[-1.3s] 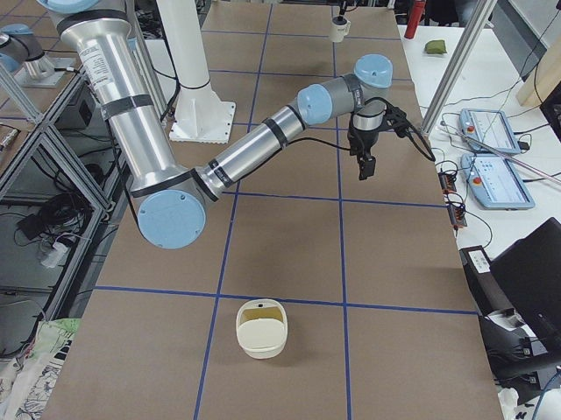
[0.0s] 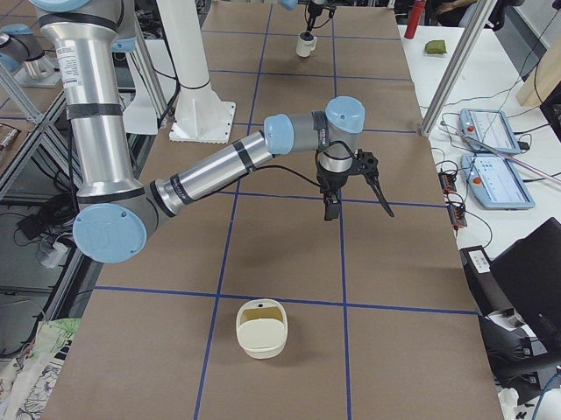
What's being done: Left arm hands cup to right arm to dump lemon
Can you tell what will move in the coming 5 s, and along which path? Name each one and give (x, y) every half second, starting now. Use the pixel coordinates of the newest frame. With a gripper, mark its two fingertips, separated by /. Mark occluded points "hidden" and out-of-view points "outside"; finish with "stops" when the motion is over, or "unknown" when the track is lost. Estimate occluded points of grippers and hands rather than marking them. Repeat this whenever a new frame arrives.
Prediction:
robot's left gripper: (306, 41)/(305, 41) (306, 40)/(305, 44) (314, 24)/(310, 32) (333, 2)/(329, 11) outside outside/(327, 1) outside/(321, 2) stops
robot's right gripper: (323, 194)/(328, 219) (320, 197)/(324, 223) (319, 199)/(323, 225) (312, 214)/(317, 241) (309, 246)/(315, 275) (301, 260)/(305, 290) (299, 263)/(303, 294) (299, 268)/(302, 299) (303, 278)/(306, 309) stops

